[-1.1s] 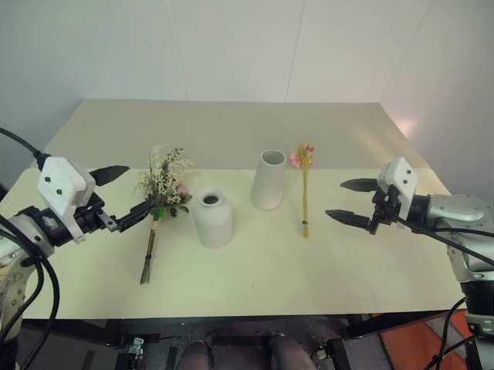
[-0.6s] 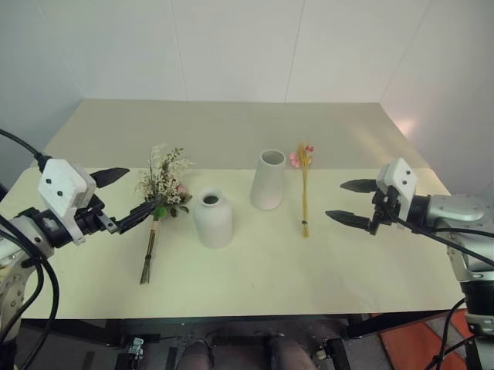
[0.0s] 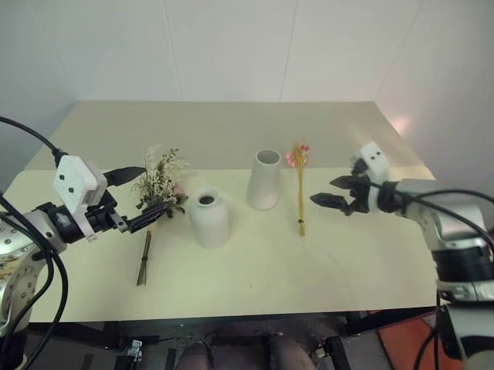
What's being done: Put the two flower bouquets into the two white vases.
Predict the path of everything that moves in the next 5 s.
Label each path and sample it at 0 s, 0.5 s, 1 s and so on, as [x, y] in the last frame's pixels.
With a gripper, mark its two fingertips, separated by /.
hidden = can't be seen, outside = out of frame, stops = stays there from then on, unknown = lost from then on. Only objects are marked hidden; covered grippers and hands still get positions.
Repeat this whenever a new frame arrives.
yellow wheat bouquet with pink flowers: [299, 182] [300, 182] [300, 183] [295, 124] [288, 45] [271, 37] [257, 67] [257, 112] [264, 112] [267, 113] [268, 113]
pink rose and white flower bouquet: [156, 204] [156, 205] [154, 206] [150, 208] [147, 210] [147, 210] [147, 210] [149, 209] [153, 205] [150, 196] [151, 164]
left gripper: [147, 170]/[171, 203] [155, 171]/[179, 204] [153, 175]/[179, 206] [154, 166]/[180, 195] [156, 155]/[182, 180] [157, 156]/[182, 181] [154, 149]/[179, 174] [142, 158]/[169, 182] [132, 196]/[154, 214] [142, 207]/[152, 219] [151, 183]/[154, 187]
right gripper: [329, 183]/[310, 197] [306, 163]/[295, 196] [291, 167]/[294, 192] [289, 129]/[288, 144] [280, 77]/[276, 79] [262, 70]/[258, 72] [254, 98]/[247, 101] [272, 135]/[251, 146] [300, 159]/[286, 187] [315, 179]/[312, 213] [321, 185]/[319, 220]

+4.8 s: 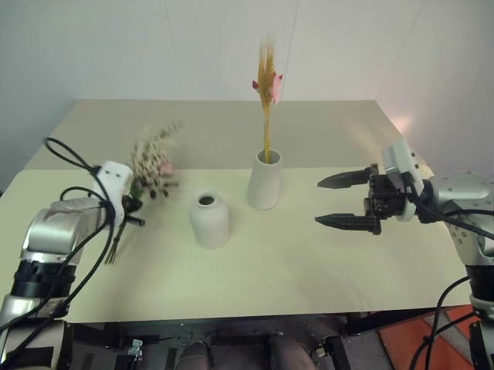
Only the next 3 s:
pink rose and white flower bouquet: [144, 185] [163, 134] [182, 82] [198, 71] [209, 94] [205, 129] [208, 137]
left gripper: [139, 202]/[142, 206] [169, 156]/[172, 159] [198, 109]/[203, 113] [217, 102]/[221, 105] [225, 126]/[228, 129] [199, 156]/[227, 173] [179, 181]/[203, 203]
right gripper: [317, 184]/[315, 219] [326, 186]/[325, 221] [335, 187]/[335, 222] [341, 186]/[341, 222] [344, 187]/[344, 223] stops

